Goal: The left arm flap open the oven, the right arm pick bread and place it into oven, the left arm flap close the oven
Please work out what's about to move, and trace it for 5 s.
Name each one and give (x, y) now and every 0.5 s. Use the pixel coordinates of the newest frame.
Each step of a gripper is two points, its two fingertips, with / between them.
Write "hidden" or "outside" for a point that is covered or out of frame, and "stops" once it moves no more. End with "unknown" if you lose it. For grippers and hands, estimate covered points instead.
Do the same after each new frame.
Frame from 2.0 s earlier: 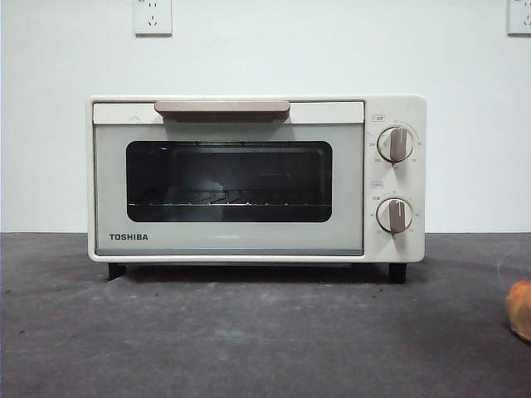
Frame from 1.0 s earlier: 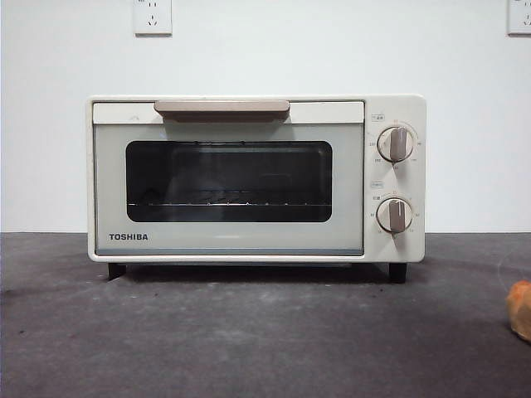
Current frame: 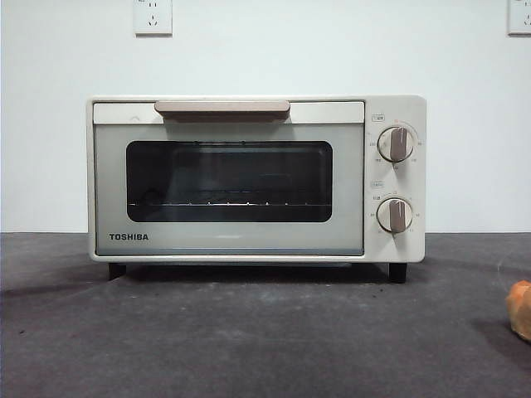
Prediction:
golden bread roll: (528, 312) (528, 312) (528, 312) (528, 312) (528, 312) (528, 312) (525, 265) (528, 68) hidden hidden hidden
left gripper: outside outside (55, 0)/(57, 0) (58, 2)/(61, 0) (59, 2)/(63, 0) (60, 2)/(63, 0) (65, 6)/(69, 3) (140, 11)/(145, 7) (204, 76)/(208, 71) (215, 100)/(219, 96) (206, 126)/(211, 122)
right gripper: outside outside outside outside (528, 206)/(529, 199) (525, 276)/(529, 263) (528, 258)/(529, 252) outside outside outside outside

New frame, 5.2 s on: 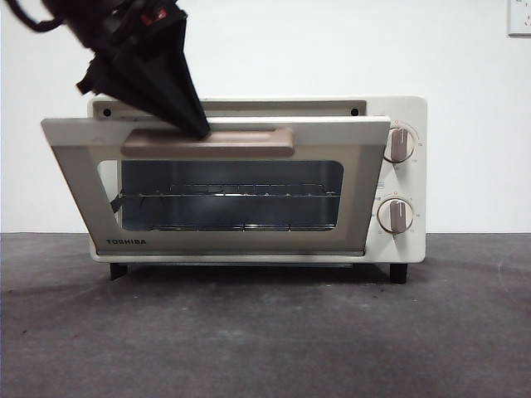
golden bread roll: hidden hidden hidden hidden hidden (338, 130) (302, 167) (282, 177) (280, 191) stops
oven door with glass window: (222, 182) (216, 211) (212, 239) (212, 282) stops
left gripper: (202, 137)/(207, 132) (169, 212)/(175, 205) (142, 255)/(149, 249) (108, 200)/(115, 193) (86, 99)/(93, 93) outside outside outside outside outside (46, 52)/(52, 46)
right gripper: outside outside outside outside outside (330, 105)/(361, 124) (295, 149)/(322, 163) (276, 159)/(303, 175) (253, 149)/(322, 183) (257, 65)/(336, 114) outside

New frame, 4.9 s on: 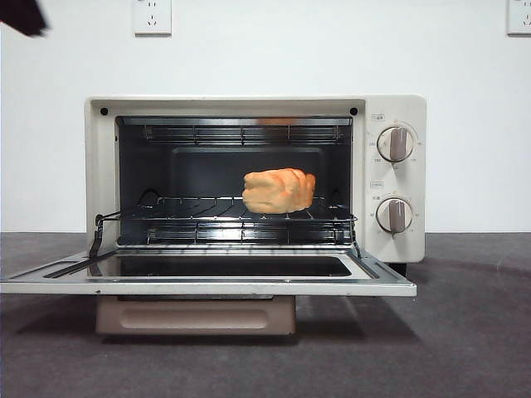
golden bread roll: (280, 191) (280, 191) (280, 191) (280, 191) (280, 191) (280, 190) (281, 185) (281, 173) (280, 179) (280, 184) (280, 184)
oven door with glass window: (212, 283) (212, 283) (212, 283) (212, 283) (212, 283) (212, 280) (213, 258) (221, 194) (228, 177) stops
left gripper: (38, 34)/(45, 28) (57, 133)/(63, 126) (21, 240)/(28, 233) (2, 252)/(7, 246) outside (3, 316)/(8, 311) (22, 296)/(29, 289) (74, 223)/(79, 219) (109, 138)/(112, 135) outside outside

